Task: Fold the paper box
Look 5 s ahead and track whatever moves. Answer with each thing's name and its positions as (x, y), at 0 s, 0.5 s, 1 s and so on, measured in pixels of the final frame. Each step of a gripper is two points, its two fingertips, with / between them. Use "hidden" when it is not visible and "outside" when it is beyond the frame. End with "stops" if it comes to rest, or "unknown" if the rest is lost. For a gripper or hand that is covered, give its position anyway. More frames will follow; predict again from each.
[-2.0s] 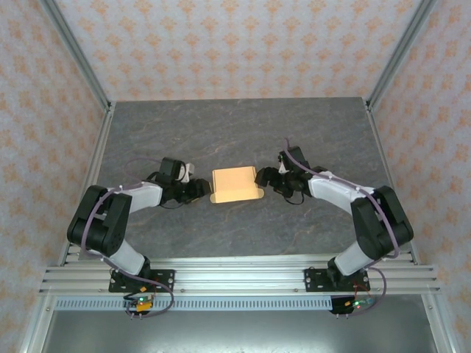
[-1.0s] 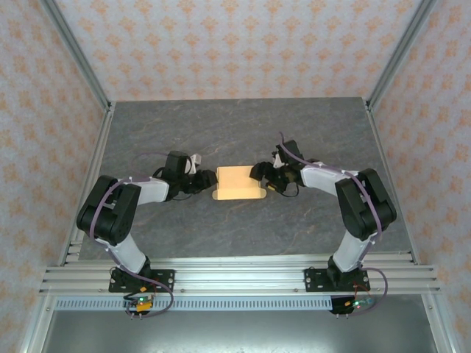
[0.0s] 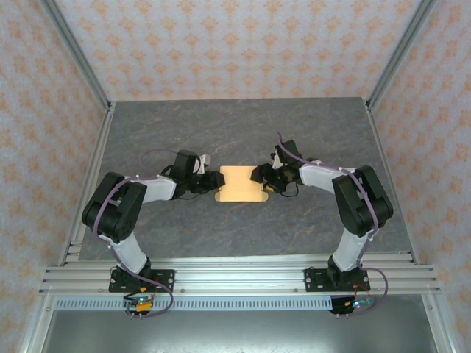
tan cardboard box: (241, 183) (239, 181) (238, 179) (237, 177) (237, 170) (235, 174) (236, 175) (239, 178) (244, 184) (247, 188) (248, 186)
robot's left gripper: (219, 184)/(225, 182) (217, 181)/(220, 179) (216, 179)/(218, 177) (214, 178)/(217, 176) (203, 165)/(216, 165) (212, 181)/(224, 200) (217, 176)/(222, 190) (223, 175)/(226, 185) (231, 185)/(233, 195) stops
robot's right gripper: (252, 180)/(264, 186) (255, 174)/(267, 186) (252, 169)/(261, 182) (247, 172)/(252, 182) (249, 166)/(251, 177) (249, 168)/(250, 180) (246, 173)/(249, 184) (246, 169)/(250, 186) (269, 160)/(278, 179) (282, 170)/(296, 181) (275, 182)/(287, 179)

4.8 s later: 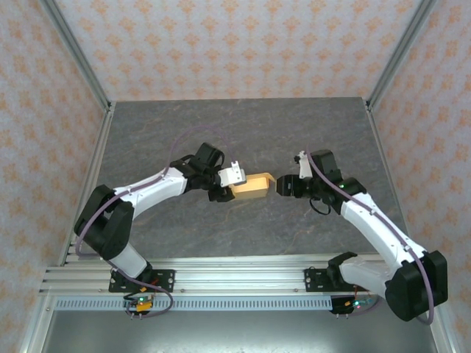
robot's left gripper: (232, 185)/(234, 195) (234, 183)/(236, 194) (234, 184)/(236, 194) (231, 173)/(237, 188) (217, 168)/(229, 181) (223, 172)/(233, 188) (229, 172)/(236, 181) (228, 169)/(237, 177) (227, 168)/(236, 176) (224, 162)/(236, 170) (220, 166)/(230, 172)
robot's right gripper: (278, 185)/(292, 185) (271, 178)/(279, 175) (269, 175)/(272, 174) (271, 174)/(273, 174) (272, 173)/(274, 173) (271, 173)/(273, 173) (271, 174)/(273, 174) (271, 177)/(273, 177) (269, 179)/(272, 180) stops

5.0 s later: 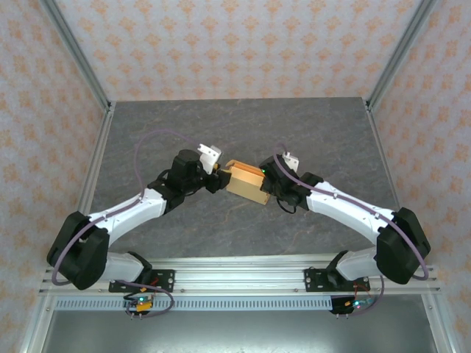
tan cardboard box: (249, 182) (247, 182) (245, 181) (243, 181) (241, 182) (239, 185) (240, 186) (241, 188) stops
robot's left gripper: (220, 166)/(230, 173) (221, 169)/(230, 175) (227, 167)/(229, 168) (231, 165)/(231, 165) (223, 163)/(233, 168) (201, 162)/(214, 168) (210, 171)/(221, 179) (213, 175)/(221, 183) (219, 178)/(219, 178) (221, 175)/(224, 178) (222, 172)/(228, 177)
robot's right gripper: (272, 182)/(273, 182) (269, 182)/(270, 183) (266, 181)/(267, 182) (264, 182)/(265, 182) (262, 183)/(263, 183) (262, 183)/(264, 183) (262, 183)/(264, 184) (265, 185)/(266, 185) stops

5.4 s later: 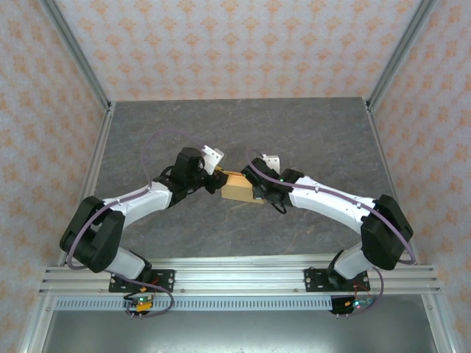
robot's left gripper: (223, 172)/(228, 175) (225, 171)/(225, 171) (228, 174)/(228, 174) (227, 176)/(227, 176) (227, 175)/(227, 175) (228, 175)/(228, 175) (228, 174)/(228, 174) (229, 175)/(229, 175) stops

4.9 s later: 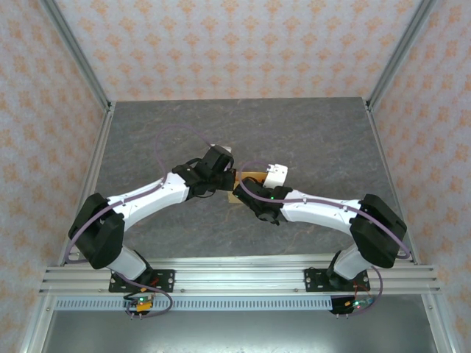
tan cardboard box: (249, 188) (251, 188) (252, 191) (255, 193) (255, 190) (257, 190) (258, 190) (257, 189) (256, 185) stops
robot's left gripper: (230, 177)/(230, 177) (231, 179)/(231, 179) (232, 184)/(232, 184) (232, 185)/(232, 185) (232, 181)/(232, 181) (234, 180)/(234, 180) (235, 181)/(235, 181) (235, 182)/(235, 182) (234, 186)/(248, 190) (230, 164)/(255, 171) (225, 175)/(246, 178)
robot's right gripper: (270, 183)/(275, 185) (271, 183)/(276, 185) (272, 184)/(277, 186) (272, 187)/(282, 189) (275, 192)/(291, 192) (282, 180)/(301, 186) (278, 170)/(283, 193) (271, 173)/(270, 191) (273, 173)/(272, 184) (275, 173)/(274, 184) (277, 176)/(277, 187)

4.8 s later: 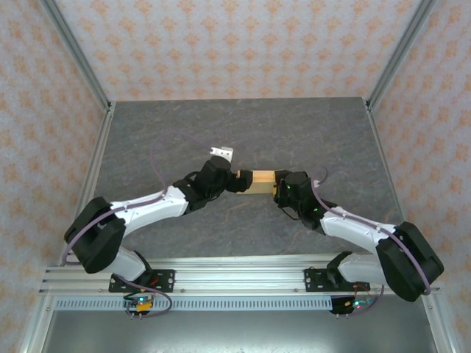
robot's left gripper: (225, 169)/(248, 173) (218, 187)/(239, 190) (212, 184)/(236, 186) (222, 160)/(246, 161) (226, 169)/(247, 171) (226, 169)/(247, 170) (227, 168)/(248, 170) (227, 172)/(247, 177) (210, 179)/(234, 189) (167, 160)/(196, 169) (146, 175)/(173, 178)
robot's right gripper: (276, 174)/(276, 185) (277, 177)/(278, 189) (284, 175)/(293, 190) (286, 162)/(304, 166) (281, 173)/(300, 177) (278, 176)/(297, 181) (272, 167)/(291, 172) (282, 174)/(302, 181) (298, 172)/(324, 181) (310, 182)/(338, 183) (305, 185)/(331, 184)

